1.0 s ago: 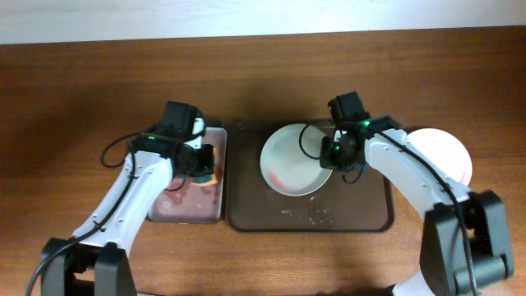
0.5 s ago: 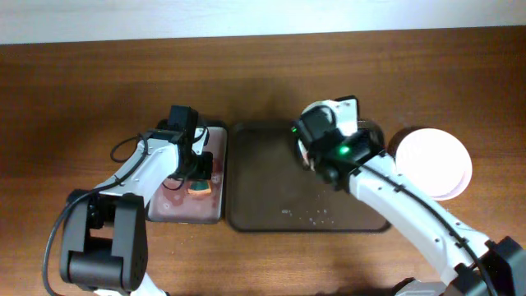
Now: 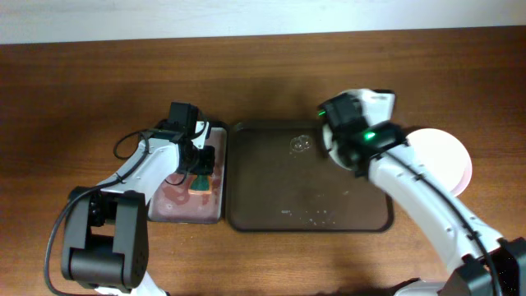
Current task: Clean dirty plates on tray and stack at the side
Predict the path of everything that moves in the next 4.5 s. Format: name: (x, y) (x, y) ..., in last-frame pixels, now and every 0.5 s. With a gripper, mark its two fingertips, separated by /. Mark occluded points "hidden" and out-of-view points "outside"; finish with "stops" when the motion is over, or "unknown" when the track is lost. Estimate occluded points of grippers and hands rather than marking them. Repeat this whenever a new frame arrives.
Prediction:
white plate: (352, 131) (436, 146) (435, 152) (434, 158) stops
robot's left gripper: (199, 164)/(214, 165) (192, 176)/(210, 177) (197, 177)/(214, 178) (173, 194)/(211, 187) (159, 195)/(201, 195) (157, 195)/(200, 195) (158, 195)/(200, 196) (157, 195)/(200, 196) (145, 183)/(187, 183) (149, 187)/(192, 190)
robot's right gripper: (384, 133)/(384, 133) (469, 172)/(469, 172) (453, 162)/(462, 172) (351, 166)/(388, 170) (372, 179)/(416, 177) (376, 178)/(421, 174) (360, 182)/(402, 175) stops

